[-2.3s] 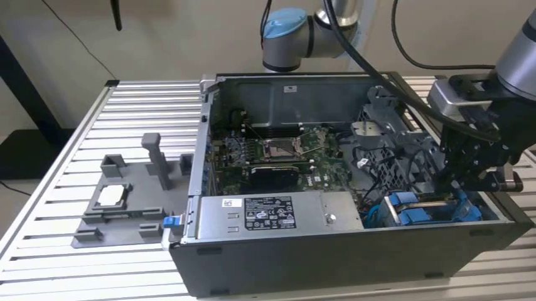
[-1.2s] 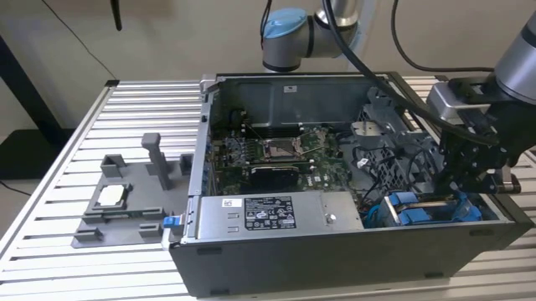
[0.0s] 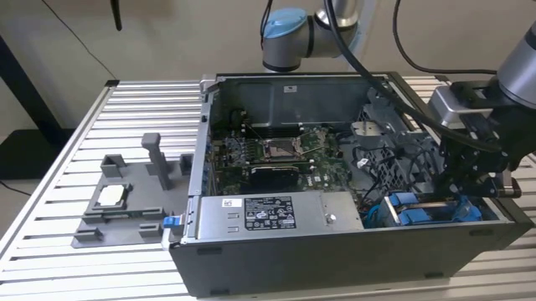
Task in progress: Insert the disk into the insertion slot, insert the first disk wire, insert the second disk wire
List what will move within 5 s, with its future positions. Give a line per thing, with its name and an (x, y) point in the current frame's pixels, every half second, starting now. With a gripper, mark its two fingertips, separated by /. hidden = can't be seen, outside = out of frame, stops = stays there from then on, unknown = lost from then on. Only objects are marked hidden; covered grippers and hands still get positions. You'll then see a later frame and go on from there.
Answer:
gripper: (440, 188)/(443, 194) (441, 189)/(443, 195) (441, 189)/(444, 195) (440, 191)/(442, 197) (439, 192)/(442, 197) (441, 186)/(446, 196) (448, 176)/(454, 186) (452, 171)/(458, 182) stops

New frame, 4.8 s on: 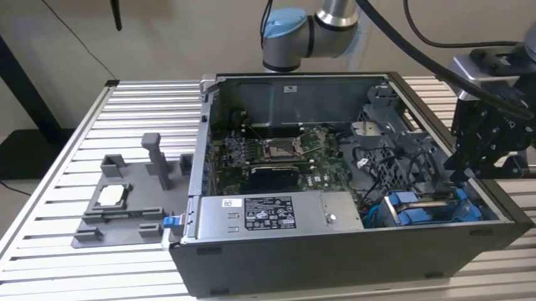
gripper: (451, 169)/(456, 180) (451, 169)/(456, 179) (452, 166)/(458, 177) (454, 161)/(460, 172) (451, 158)/(457, 169) (444, 154)/(450, 164) (435, 147)/(440, 157) (426, 144)/(430, 153) (417, 141)/(421, 150) (409, 140)/(414, 150) (405, 141)/(410, 151)

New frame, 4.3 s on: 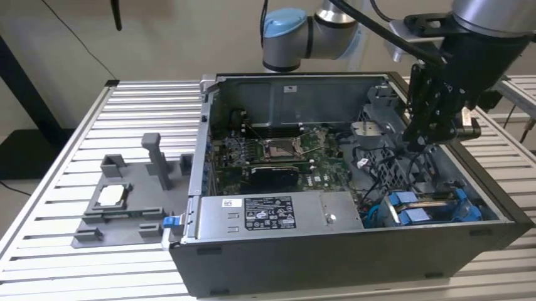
gripper: (412, 140)/(416, 149) (407, 141)/(411, 151) (404, 142)/(409, 151) (401, 142)/(406, 151) (396, 142)/(401, 151) (393, 144)/(398, 153) (392, 145)/(398, 154) (390, 145)/(395, 154) (388, 146)/(394, 155) (390, 148)/(395, 157) (392, 151)/(394, 155)

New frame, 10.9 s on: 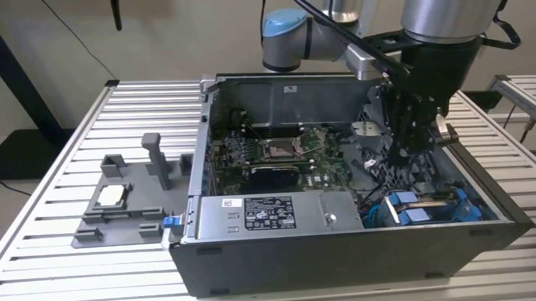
black cable with white tag: (383, 167) (388, 171) (394, 174) (398, 176) stops
gripper: (396, 160)/(398, 162) (403, 168)/(405, 170) (409, 171)/(411, 174) (415, 177)/(417, 180) (418, 178)/(420, 181) stops

